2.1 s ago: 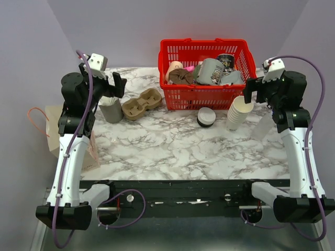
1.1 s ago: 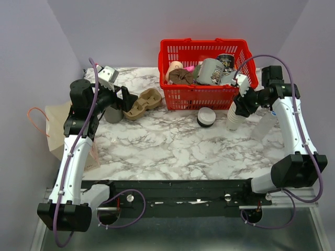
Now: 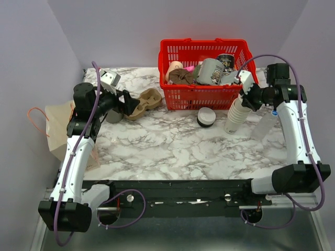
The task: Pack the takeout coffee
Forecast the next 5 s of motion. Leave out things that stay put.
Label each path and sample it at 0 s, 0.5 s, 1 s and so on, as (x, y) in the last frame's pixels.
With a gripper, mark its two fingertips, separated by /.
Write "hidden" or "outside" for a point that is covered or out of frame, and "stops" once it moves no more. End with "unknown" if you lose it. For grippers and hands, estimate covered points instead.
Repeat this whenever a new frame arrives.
white paper cup: (242, 105) (237, 93) (205, 114) (179, 135) (174, 144) stops
robot's left gripper: (124, 92)/(139, 100) (126, 94)/(140, 101) (124, 90)/(139, 99) (121, 92)/(137, 101) (119, 92)/(135, 101) (119, 90)/(136, 99) (120, 86)/(136, 93) (120, 85)/(136, 91) (121, 83)/(137, 88) stops
robot's right gripper: (243, 104)/(243, 104) (241, 88)/(241, 88) (206, 115)/(206, 115) (180, 137)/(180, 137) (176, 147)/(176, 147) (178, 146)/(177, 139) (193, 116)/(194, 112) (197, 118)/(198, 115) (198, 118)/(199, 116) (200, 118)/(201, 116) (204, 118)/(205, 116)

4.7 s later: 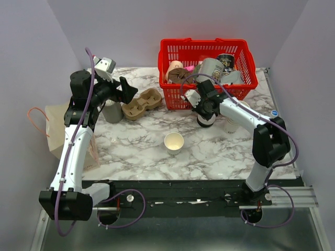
white plastic cup lid: (206, 115) (206, 115) (206, 115) (206, 115) (206, 115) (206, 115) (206, 115) (206, 115) (194, 113) (180, 119) (175, 130)
robot's left gripper: (121, 83)/(137, 88) (121, 83)/(137, 88) (121, 82)/(137, 88) (121, 83)/(137, 88) (121, 82)/(137, 88) (121, 83)/(137, 88) (121, 83)/(137, 88) (121, 83)/(137, 88) (132, 91)/(145, 103) (137, 105)/(150, 117) (139, 119)/(152, 128)
robot's right gripper: (204, 118)/(205, 116) (202, 118)/(204, 116) (201, 118)/(203, 116) (202, 119)/(204, 116) (202, 118)/(203, 115) (201, 119)/(203, 116) (202, 119)/(202, 117) (202, 119)/(202, 119) (197, 123)/(197, 123) (182, 116)/(182, 116) (178, 128)/(178, 128)

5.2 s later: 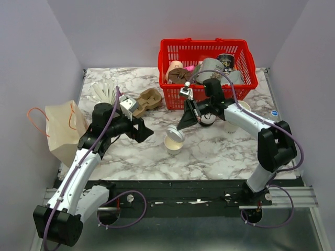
white plastic cup lid: (175, 134) (173, 140) (172, 142) (172, 141) (171, 140) (170, 140) (171, 141) (170, 145) (157, 168) (152, 176) (152, 176)
robot's left gripper: (142, 121)/(153, 131) (148, 126)/(158, 135) (155, 132)/(163, 142) (158, 131)/(166, 142) (159, 131)/(167, 142) (160, 129)/(168, 140) (160, 129)/(168, 140) (160, 129)/(168, 139) (160, 129)/(168, 140) (143, 125)/(154, 136) (125, 118)/(140, 122)
robot's right gripper: (177, 128)/(177, 128) (175, 134)/(175, 134) (174, 136)/(174, 136) (173, 136)/(173, 136) (172, 133)/(172, 133) (174, 130)/(174, 131) (175, 131)/(175, 131) (175, 132)/(176, 132) (175, 129)/(176, 129) (180, 141)/(179, 133) (167, 177)/(162, 171)

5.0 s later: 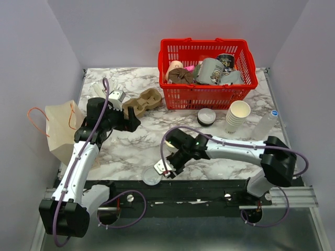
white plastic cup lid: (152, 176) (151, 176) (152, 174) (137, 128) (170, 135) (174, 122) (176, 129) (176, 135) (176, 136) stops
robot's left gripper: (125, 118)/(140, 122) (121, 118)/(137, 121) (121, 120)/(136, 123) (116, 100)/(133, 105) (134, 110)/(147, 121) (150, 114)/(160, 125) (158, 116)/(166, 128) (161, 117)/(169, 129) (162, 118)/(170, 130) (163, 121)/(171, 133) (165, 121)/(173, 133)
robot's right gripper: (167, 177)/(162, 171) (162, 180)/(156, 175) (159, 179)/(159, 179) (144, 135)/(144, 135) (170, 131)/(170, 131) (176, 118)/(176, 118) (175, 120)/(175, 120) (177, 129)/(177, 129) (177, 129)/(177, 129) (178, 129)/(179, 130) (178, 129)/(180, 130)

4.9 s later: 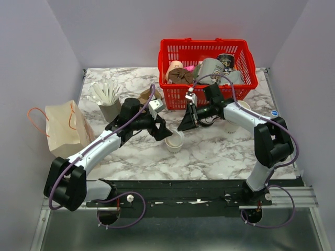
robot's left gripper: (165, 121)/(173, 133) (167, 122)/(175, 133) (167, 124)/(175, 134) (166, 123)/(175, 134) (166, 125)/(174, 135) (162, 127)/(172, 134) (161, 130)/(170, 134) (165, 131)/(172, 135) (166, 132)/(173, 136) stops
robot's right gripper: (178, 129)/(180, 130) (179, 129)/(182, 129) (180, 129)/(182, 130) (181, 129)/(183, 129) (181, 131)/(188, 129) (178, 132)/(186, 130) (177, 134)/(185, 133) (177, 135)/(185, 133) (178, 136)/(186, 134) stops

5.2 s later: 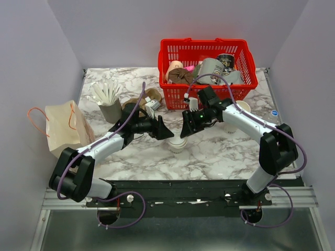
robot's left gripper: (168, 131)/(174, 135) (167, 132)/(174, 137) (168, 132)/(174, 136) (169, 136)/(175, 139) (171, 138)/(175, 141) (171, 137)/(175, 141) (172, 136)/(175, 141) (171, 131)/(175, 136) (171, 127)/(175, 134) (170, 126)/(174, 134) (168, 129)/(172, 137)
robot's right gripper: (181, 137)/(187, 135) (182, 138)/(188, 137) (183, 139)/(188, 138) (182, 138)/(186, 138) (181, 139)/(185, 138) (182, 139)/(184, 138) (182, 139)/(183, 136) (182, 137)/(186, 130) (184, 133)/(185, 120) (181, 138)/(179, 123) (180, 142)/(177, 127)

